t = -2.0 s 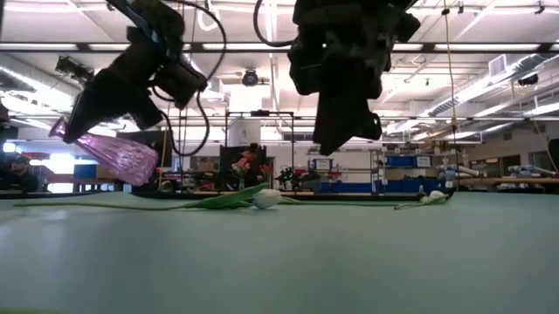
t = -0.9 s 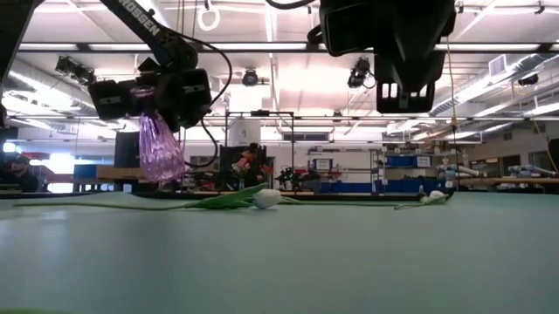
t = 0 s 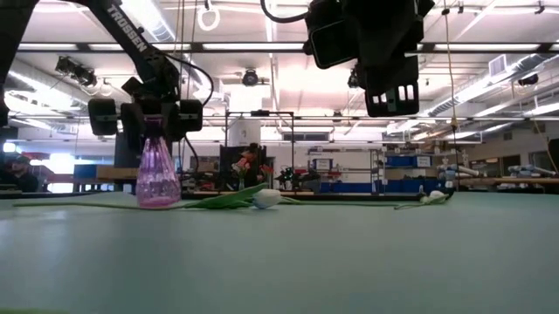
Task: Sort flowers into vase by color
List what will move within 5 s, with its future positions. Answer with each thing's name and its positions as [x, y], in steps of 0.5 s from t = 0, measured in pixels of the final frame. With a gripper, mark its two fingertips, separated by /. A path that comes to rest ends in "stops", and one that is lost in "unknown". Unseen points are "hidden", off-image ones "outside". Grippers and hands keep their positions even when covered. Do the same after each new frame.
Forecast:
purple glass vase: [157, 168] [162, 168] [175, 168] [179, 168] stops
robot's left gripper: [148, 137]/[164, 136] [151, 138]/[168, 136] [163, 133]/[181, 129] [180, 119]/[205, 109] [178, 127]/[196, 109] [199, 107]/[200, 87] [238, 53]/[236, 43] [222, 56]/[222, 46] [211, 72]/[209, 62] [199, 113]/[196, 102] [195, 125]/[193, 119]
robot's right gripper: [370, 63]/[375, 89] [364, 67]/[370, 92] [354, 69]/[360, 93] [346, 73]/[352, 96] [339, 76]/[344, 98] [332, 98]/[333, 115] [337, 108]/[338, 124] [305, 79]/[310, 86] [303, 7]/[306, 19] [307, 11]/[311, 29] [307, 17]/[312, 36]

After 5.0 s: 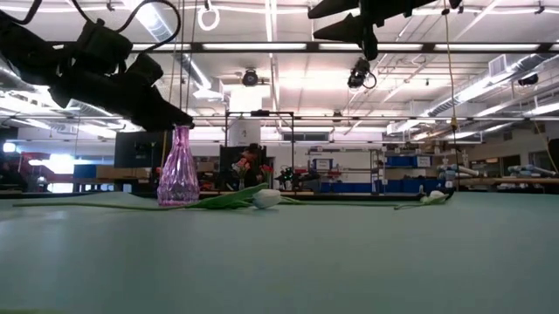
purple glass vase: [179, 170] [179, 170] [180, 170] [175, 171] [165, 172] [158, 173] [154, 173] stops
robot's left gripper: [195, 125]/[193, 119] [191, 133]/[189, 129] [193, 139]/[190, 136] [194, 147]/[194, 147] [167, 157]/[172, 157] [163, 161]/[169, 160] [145, 165]/[159, 161] [124, 130]/[140, 124] [130, 102]/[139, 85] [182, 65]/[187, 43] [197, 84]/[201, 64]
robot's right gripper: [307, 17]/[312, 36] [308, 20]/[313, 39] [308, 22]/[313, 40] [308, 22]/[313, 41] [308, 23]/[313, 42] [310, 30]/[316, 49] [310, 32]/[316, 52] [320, 60]/[331, 79] [338, 90]/[351, 109] [388, 162]/[409, 167] [398, 191]/[419, 194]

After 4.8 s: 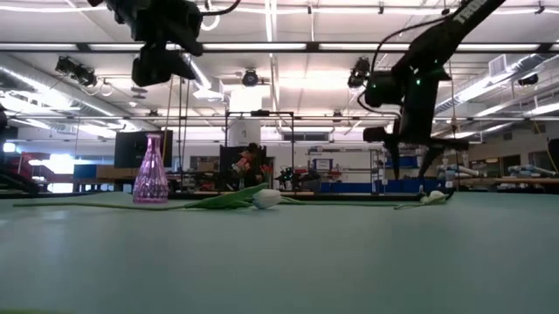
bluish-white tulip: [179, 205] [179, 205] [179, 205] [179, 205] [179, 205] [180, 205] [190, 199] [215, 157] [243, 86] [241, 58] [228, 56]
robot's left gripper: [193, 77]/[199, 56] [193, 117]/[195, 103] [194, 169]/[196, 162] [159, 146]/[162, 138] [158, 124]/[161, 114] [157, 124]/[158, 114] [164, 124]/[165, 115] [174, 123]/[176, 113] [231, 80]/[235, 68] [260, 44]/[261, 32] [241, 52]/[241, 51]
robot's right gripper: [396, 181]/[417, 184] [352, 181]/[372, 189] [297, 144]/[313, 159] [240, 154]/[250, 172] [205, 174]/[212, 190] [230, 198]/[235, 208] [243, 207]/[244, 209] [249, 137]/[249, 138] [262, 50]/[262, 51] [262, 11]/[263, 12] [266, 7]/[271, 19]

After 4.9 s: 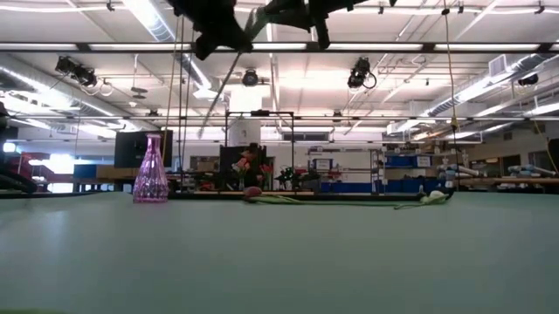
bluish-white tulip: [239, 57] [182, 54] [171, 67] [161, 84] [158, 117] [154, 130] stops
white tulip: [426, 201] [426, 201] [426, 201] [426, 201] [426, 201] [426, 201] [426, 201] [428, 201] [430, 200] [428, 194] [335, 119]
robot's left gripper: [251, 50]/[251, 49] [190, 48]/[190, 48] [166, 48]/[167, 48] [170, 67]/[171, 66] [154, 88]/[164, 84] [136, 62]/[150, 56] [154, 10]/outside [155, 11]/outside [156, 14]/outside [161, 17]/[169, 1] [192, 15]/outside
robot's right gripper: [262, 8]/[265, 16] [273, 6]/[279, 19] [276, 18]/[283, 30] [276, 18]/[283, 31] [314, 86]/[326, 95] [362, 125]/[377, 129] [405, 180]/[421, 179] [416, 202]/[431, 199] [428, 208]/[440, 207] [419, 197]/[421, 196] [322, 115]/[322, 116]

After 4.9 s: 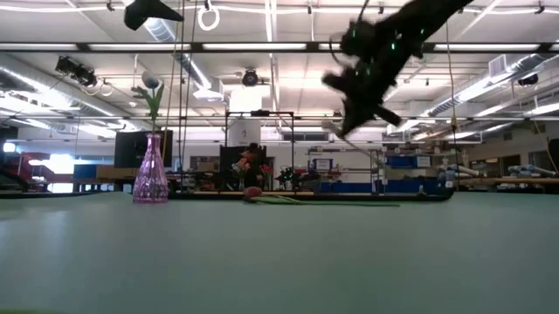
white tulip: [348, 143] [282, 22] [266, 28] [250, 34] [222, 41] [175, 48] [162, 65] [154, 98] [155, 125] stops
robot's left gripper: [183, 20]/[189, 0] outside outside outside [232, 19]/[232, 19] [168, 16]/[168, 16] [167, 43]/[167, 43] [156, 64]/[161, 63] [125, 57]/[142, 52] [133, 9]/outside [148, 17]/[162, 4]
robot's right gripper: [343, 142]/[343, 142] [278, 6]/[278, 7] outside outside [285, 35]/[293, 48] [286, 37]/[294, 50] [287, 40]/[295, 52] [294, 80]/[304, 90] [301, 162]/[310, 166] [313, 196]/[320, 197] [330, 206]/[334, 206]

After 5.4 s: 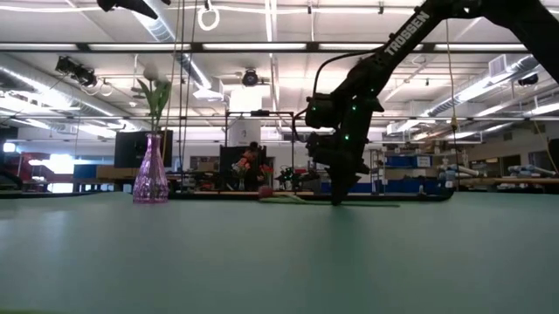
reddish-pink tulip: [316, 201] [283, 137] [259, 61] [255, 8] [255, 3] [244, 8] [216, 22] [184, 38] [158, 55] [157, 84] [156, 110]
robot's left gripper: [156, 19]/[169, 6] [160, 17]/outside [191, 11]/outside [227, 7]/outside [247, 1]/outside outside [211, 4]/[211, 4] [178, 27]/[178, 26] [168, 37]/[169, 36] [166, 54]/[167, 54] [152, 65]/[163, 61]
robot's right gripper: [335, 209]/[336, 209] [302, 174]/[302, 174] [262, 62]/[262, 62] [258, 7]/[258, 7] [254, 2]/[254, 2] [251, 4]/[251, 6] [255, 29]/[259, 44] [255, 30]/[259, 43] [255, 30]/[259, 43] [255, 30]/[259, 44] [256, 37]/[260, 51]

